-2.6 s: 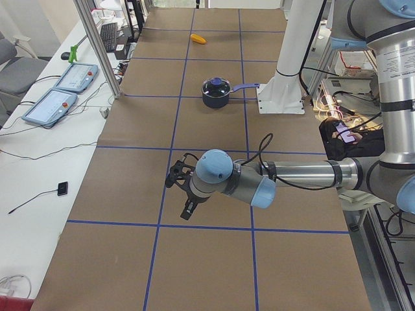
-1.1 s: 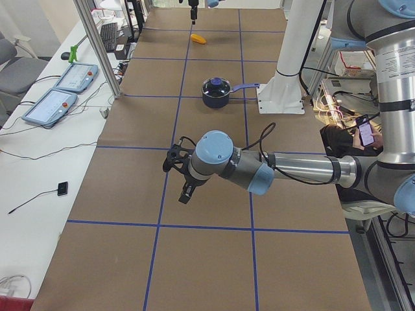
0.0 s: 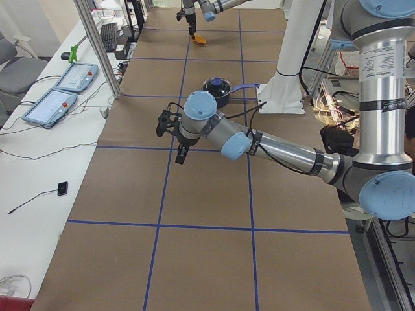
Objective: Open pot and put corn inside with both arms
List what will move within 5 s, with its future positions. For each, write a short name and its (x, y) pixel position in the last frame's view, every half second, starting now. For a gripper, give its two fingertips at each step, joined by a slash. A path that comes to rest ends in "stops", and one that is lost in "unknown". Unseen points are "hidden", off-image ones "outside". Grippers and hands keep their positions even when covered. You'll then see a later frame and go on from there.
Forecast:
yellow corn cob: (198, 39) (198, 39) (199, 39) (198, 38) (193, 36) (189, 35) (186, 32) stops
left gripper: (177, 162)/(182, 163) (176, 158)/(181, 159) (176, 153)/(180, 154) (176, 147)/(180, 147) (181, 130)/(185, 130) (188, 112)/(191, 112) (205, 93)/(209, 93) (214, 82)/(218, 82) stops
right gripper: (193, 40)/(194, 37) (194, 40)/(195, 37) (194, 40)/(195, 38) (193, 40)/(194, 37) (188, 38)/(189, 36) (184, 36)/(185, 34) (181, 34)/(182, 31) stops

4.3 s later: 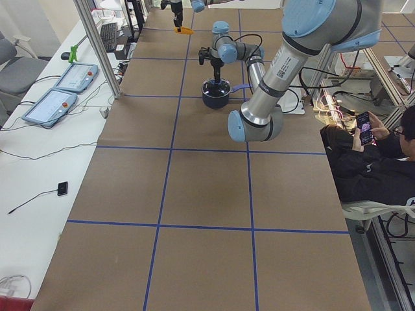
yellow corn cob: (184, 30) (184, 30) (183, 30) (182, 30) (184, 37) (189, 48) (193, 60) (201, 71) (211, 80) (216, 86) (215, 93)
glass lid with blue knob: (216, 86) (216, 86) (216, 85) (216, 84) (212, 96) (206, 117) (200, 139) (195, 157) (193, 169) (194, 171) (196, 174)
left gripper: (216, 83)/(219, 82) (215, 85)/(218, 83) (215, 84)/(217, 82) (216, 82)/(218, 80) (211, 94)/(214, 92) (203, 116)/(207, 113) (195, 138)/(200, 134) (189, 157)/(194, 152) (187, 168)/(191, 163) (188, 171)/(192, 166) (189, 175)/(194, 169)
right gripper: (179, 32)/(180, 30) (179, 32)/(180, 30) (178, 32)/(179, 30) (177, 32)/(178, 29) (179, 38)/(180, 36) (183, 50)/(185, 47) (187, 61)/(189, 58) (195, 72)/(197, 69) (205, 81)/(207, 78) (209, 84)/(211, 80) (203, 75)/(205, 71)

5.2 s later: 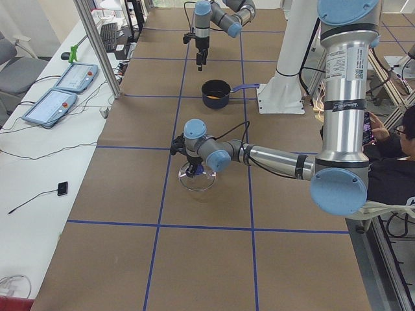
left gripper: (190, 176)/(195, 171) (191, 179)/(195, 173) (191, 181)/(195, 175) (188, 182)/(192, 177) (183, 182)/(187, 178) (178, 182)/(183, 179) (171, 206)/(175, 207) (168, 228)/(172, 231) (168, 237)/(172, 240) stops
right gripper: (200, 71)/(202, 66) (198, 69)/(200, 64) (196, 66)/(198, 62) (192, 60)/(195, 55) (188, 52)/(190, 47) (184, 44)/(186, 40) (185, 34)/(186, 31) (187, 26)/(188, 23) (192, 19)/(193, 16) (197, 11)/(198, 10) (197, 10)/(198, 8)

